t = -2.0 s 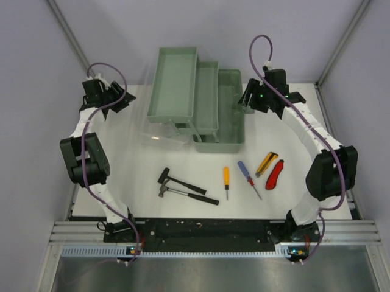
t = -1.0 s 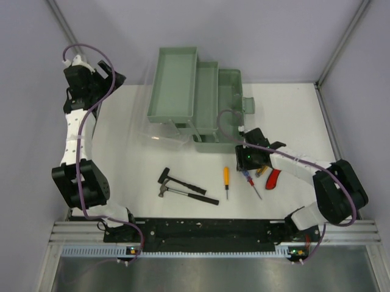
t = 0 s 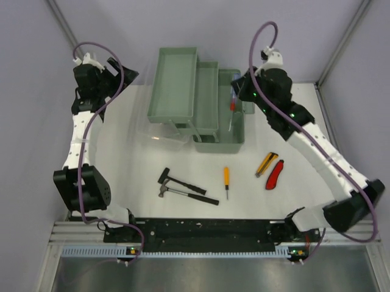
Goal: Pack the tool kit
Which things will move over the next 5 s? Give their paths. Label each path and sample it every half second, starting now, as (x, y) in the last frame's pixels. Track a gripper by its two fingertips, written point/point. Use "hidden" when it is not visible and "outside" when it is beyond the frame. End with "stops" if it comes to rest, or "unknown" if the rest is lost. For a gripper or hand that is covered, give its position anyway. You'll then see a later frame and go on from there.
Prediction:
blue and red screwdriver: (233, 100) (206, 108) stops
orange screwdriver: (226, 182) (226, 182) (226, 182) (227, 182) (230, 181) (236, 170) (237, 120) (205, 101) (197, 108) (195, 111) hidden
robot's left gripper: (124, 85)/(136, 73) (120, 91)/(134, 80) (122, 97)/(136, 87) (122, 103)/(136, 92) (123, 106)/(137, 95) (122, 105)/(136, 94) (119, 105)/(134, 93) (113, 101)/(131, 92) (113, 104)/(131, 95) (112, 103)/(130, 93) (116, 103)/(134, 94)
robot's right gripper: (234, 83)/(236, 83) (205, 94)/(207, 95) (211, 95)/(222, 95) (223, 167)/(239, 160) (226, 177)/(232, 175) (234, 164)/(235, 164) (237, 114)/(238, 114) (206, 93)/(207, 93) (197, 100)/(206, 101) (207, 110)/(221, 103) (184, 176)/(189, 163)

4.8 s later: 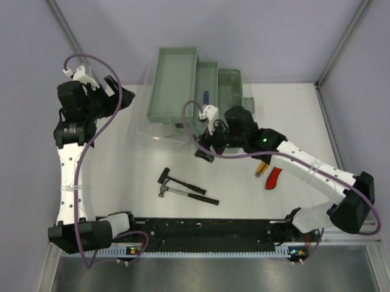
steel claw hammer: (188, 194) (188, 194) (188, 196) (188, 195) (191, 185) (200, 184) (208, 188) (206, 189) (208, 190) (211, 182) (222, 137)
black mallet: (182, 183) (182, 183) (182, 183) (182, 183) (186, 178) (189, 173) stops
robot's left gripper: (115, 103)/(133, 93) (117, 105)/(134, 95) (121, 111)/(137, 101) (122, 112)/(138, 102) (122, 112)/(138, 102) (122, 112)/(138, 102) (122, 112)/(138, 102) (122, 112)/(138, 102) (127, 130)/(142, 120) (147, 152)/(160, 146) (145, 128)/(160, 127)
robot's right gripper: (196, 153)/(203, 140) (179, 192)/(181, 182) (190, 200)/(191, 195) (189, 194)/(189, 194) (191, 187)/(192, 186) (192, 174)/(192, 174) (195, 181)/(196, 179) (199, 189)/(201, 185) (197, 185)/(197, 184) (200, 174)/(200, 174) (221, 138)/(221, 138)

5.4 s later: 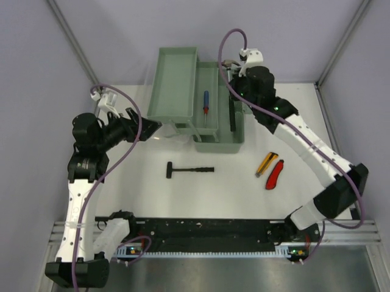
steel claw hammer: (232, 94) (225, 102) (220, 110) stops
robot's left gripper: (147, 123)/(160, 122) (147, 123)/(160, 121) (147, 121)/(160, 118) (145, 122)/(159, 119) (139, 126)/(155, 121) (133, 128)/(151, 122) (130, 131)/(148, 124) (129, 133)/(148, 127) stops
robot's right gripper: (230, 84)/(231, 84) (228, 100)/(228, 100) (220, 99)/(221, 99) (217, 99)/(223, 99) (219, 88)/(227, 88) (211, 140)/(226, 128) (196, 171)/(207, 158) (194, 175)/(204, 162) (191, 185)/(196, 176) (189, 177)/(190, 176) (199, 176)/(199, 175)

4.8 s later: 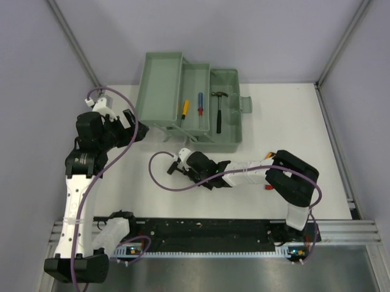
black mallet: (190, 176) (202, 154) (220, 119) (220, 107) (216, 117) (211, 120) (211, 122) stops
red utility knife: (274, 175) (274, 175) (274, 175) (274, 175) (274, 175) (274, 175) (274, 175) (274, 175) (274, 174) (273, 174) (276, 154)
robot's left gripper: (128, 134)/(147, 127) (127, 133)/(146, 127) (127, 130)/(146, 124) (126, 126)/(145, 119) (123, 125)/(142, 118) (124, 125)/(143, 118) (127, 125)/(146, 118) (150, 121)/(166, 120) (186, 128)/(196, 138) stops
robot's right gripper: (192, 176)/(192, 176) (203, 158)/(203, 158) (233, 116)/(234, 116) (221, 107)/(221, 107) (216, 118)/(217, 118) (209, 119)/(210, 119) (213, 118)/(216, 119) (246, 114)/(251, 116) (273, 159)/(285, 166) (274, 168)/(283, 174) (281, 156)/(285, 159)

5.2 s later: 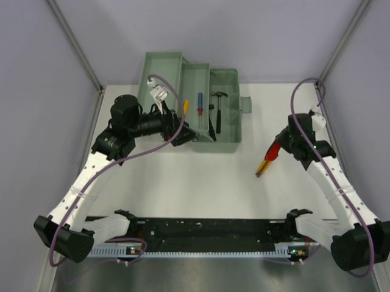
red utility knife: (277, 145) (248, 109) (234, 115) (233, 121) (205, 101) (171, 75) (163, 87) (167, 90) (169, 91) stops
robot's left gripper: (189, 125)/(199, 134) (218, 123)/(225, 128) (228, 119)/(232, 125) (237, 122)/(238, 128) (230, 120)/(233, 122) (170, 72)/(178, 72) (162, 88)/(168, 88) (166, 93)/(172, 92) (164, 94)/(176, 92) (155, 80)/(171, 77) (170, 89)/(185, 90)
robot's right gripper: (280, 138)/(284, 141) (247, 98)/(248, 100) (233, 106)/(233, 107) (232, 113)/(231, 113) (228, 109)/(233, 112) (251, 123)/(269, 127) (258, 133)/(276, 140) (259, 142)/(277, 151) (261, 146)/(276, 154) (265, 150)/(279, 157) (270, 156)/(272, 157)

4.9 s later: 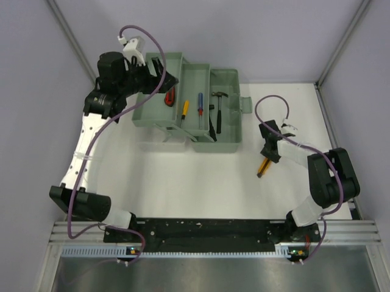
yellow box cutter: (266, 164) (261, 158) (248, 143) (242, 132) (234, 125) (207, 106) (162, 91) (156, 94) stops
robot's left gripper: (161, 80)/(177, 79) (200, 122)/(212, 126) (226, 125)/(234, 129) (241, 127)/(243, 134) (248, 132)/(248, 133) (228, 119)/(232, 121) (159, 90)/(165, 90) (154, 93)/(160, 93) (153, 94)/(160, 94) (149, 87)/(164, 85) (99, 81)/(113, 72)
robot's right gripper: (269, 155)/(273, 158) (269, 147)/(272, 149) (244, 126)/(247, 127) (241, 116)/(241, 116) (243, 116)/(243, 116) (248, 112)/(257, 117) (252, 121)/(264, 128) (250, 127)/(262, 134) (248, 129)/(260, 137) (247, 129)/(260, 137) (246, 133)/(259, 141)

